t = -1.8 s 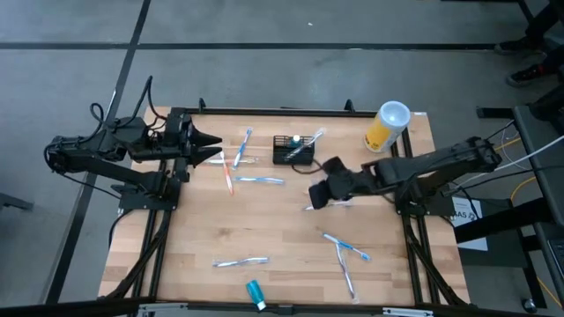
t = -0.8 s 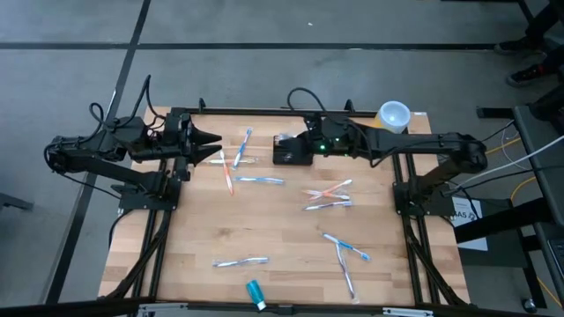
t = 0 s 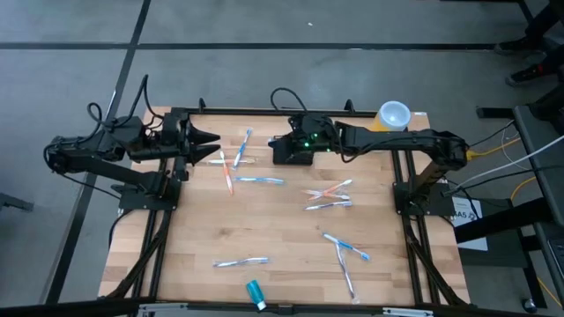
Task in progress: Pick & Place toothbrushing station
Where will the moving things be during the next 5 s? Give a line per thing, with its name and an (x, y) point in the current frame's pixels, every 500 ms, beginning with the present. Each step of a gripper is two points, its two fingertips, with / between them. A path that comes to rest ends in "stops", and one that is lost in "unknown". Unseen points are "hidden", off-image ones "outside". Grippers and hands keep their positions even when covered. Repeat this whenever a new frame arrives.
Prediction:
robot's right gripper: (269, 145)/(269, 145) (270, 139)/(270, 139) (273, 146)/(273, 146) (270, 148)/(276, 145) (316, 178)/(322, 174) (338, 202)/(345, 200) (344, 196)/(351, 197) (344, 193)/(351, 194) (343, 195)/(347, 196) (328, 187)/(328, 187) (325, 159)/(325, 159)

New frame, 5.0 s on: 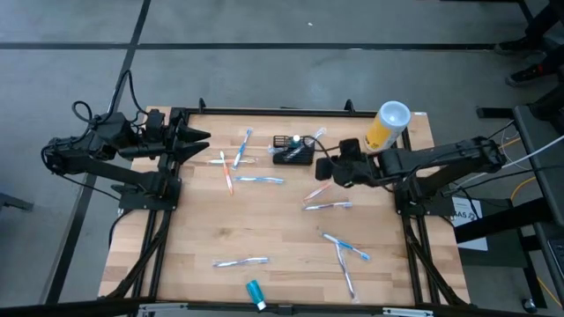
wrapped pale orange toothbrush: hidden (298, 178) (297, 180) (296, 179) (296, 179) (297, 176) (300, 168) (304, 160) (306, 154) (308, 150) (309, 148)
robot's right gripper: (325, 159)/(325, 159) (323, 140)/(323, 140) (319, 174)/(321, 174) (313, 185)/(319, 178) (314, 184)/(320, 176) (313, 191)/(319, 184) (313, 190)/(313, 190) (312, 162)/(312, 162) (311, 155)/(311, 155) (316, 146)/(316, 146) (319, 151)/(319, 151)

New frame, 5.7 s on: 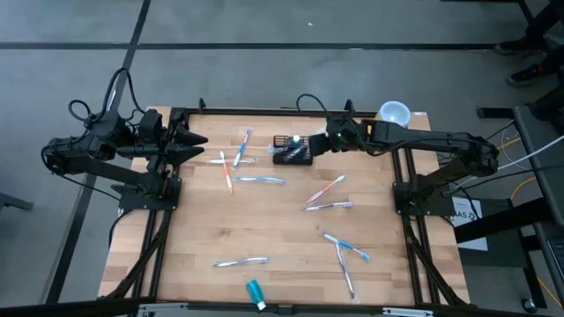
wrapped orange toothbrush: (325, 189) (325, 189) (325, 189) (325, 189) (326, 189) (327, 188) (324, 188) (317, 181) (312, 153) (313, 143) (313, 144)
wrapped purple toothbrush: (328, 205) (328, 205) (328, 205) (328, 205) (328, 205) (328, 205) (330, 209) (336, 217) stops
robot's left gripper: (208, 141)/(205, 150) (208, 141)/(205, 150) (207, 139)/(203, 148) (205, 143)/(201, 153) (207, 146)/(202, 156) (204, 144)/(199, 154) (198, 141)/(192, 151) (196, 139)/(190, 149) (195, 137)/(189, 147) stops
robot's right gripper: (314, 142)/(319, 141) (303, 164)/(309, 161) (340, 177)/(346, 177) (337, 185)/(345, 189) (344, 172)/(351, 178) (343, 173)/(350, 179) (342, 177)/(346, 180) (326, 157)/(326, 158) (318, 122)/(318, 123) (327, 108)/(327, 108) (321, 109)/(321, 109)

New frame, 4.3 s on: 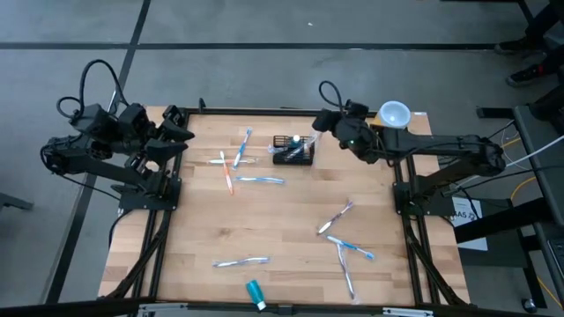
wrapped purple toothbrush: (336, 217) (336, 217) (336, 217) (336, 217) (336, 217) (336, 217) (336, 217) (336, 217) (336, 217) (326, 187) (317, 157)
robot's right gripper: (325, 110)/(325, 110) (326, 108)/(326, 108) (318, 112)/(318, 112) (312, 132)/(312, 132) (317, 133)/(324, 134) (325, 177)/(335, 176) (349, 201)/(360, 203) (349, 201)/(358, 205) (350, 199)/(354, 202) (323, 166)/(323, 166) (325, 106)/(325, 106)

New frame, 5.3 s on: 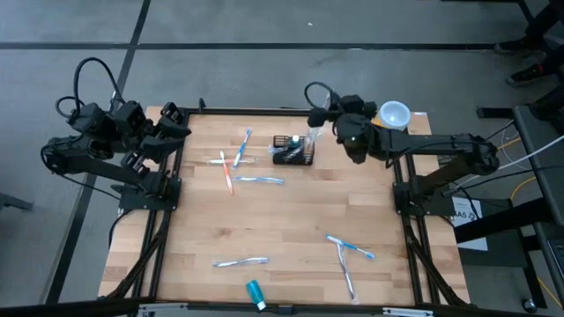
wrapped purple toothbrush: (311, 139) (313, 127) (310, 132) (314, 127) (313, 133) (312, 137) stops
robot's left gripper: (192, 133)/(186, 143) (197, 133)/(191, 142) (202, 133)/(197, 140) (209, 135)/(205, 141) (209, 134)/(204, 141) (203, 132)/(198, 140) (194, 132)/(189, 141) (191, 130)/(187, 139) (197, 133)/(194, 141) (193, 134)/(189, 142) (191, 136)/(187, 144)
robot's right gripper: (333, 92)/(333, 92) (325, 79)/(325, 79) (317, 96)/(318, 96) (320, 106)/(320, 106) (323, 113)/(323, 113) (313, 114)/(318, 113) (320, 101)/(328, 97) (322, 165)/(326, 161) (355, 250)/(358, 244) (366, 259)/(371, 253) (373, 261)/(378, 255)

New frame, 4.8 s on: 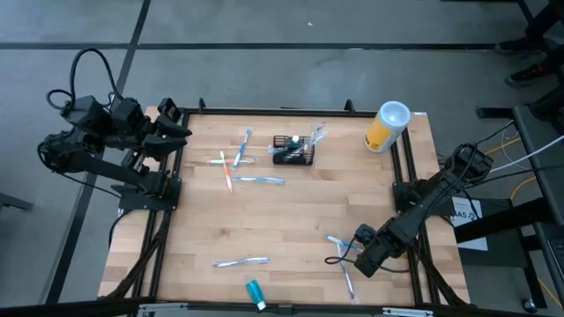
wrapped blue toothbrush: (350, 247) (344, 244) (316, 225) (278, 182) (281, 131) (291, 110) (268, 126) (280, 137) (278, 135) (270, 145) (274, 144)
robot's left gripper: (192, 134)/(188, 143) (189, 136)/(184, 144) (187, 135)/(182, 143) (184, 140)/(178, 148) (166, 138)/(160, 147) (165, 131)/(161, 140) (168, 125)/(163, 133) (168, 124)/(164, 133) (171, 118)/(168, 126) (175, 118)/(171, 126) (176, 116)/(173, 124)
robot's right gripper: (371, 259)/(376, 253) (374, 260)/(377, 257) (334, 258)/(334, 258) (285, 215)/(285, 215) (278, 157)/(278, 157) (268, 123)/(268, 123) (255, 132)/(255, 132) (265, 127)/(265, 127) (260, 130)/(260, 130) (250, 141)/(250, 141) (258, 133)/(258, 133)

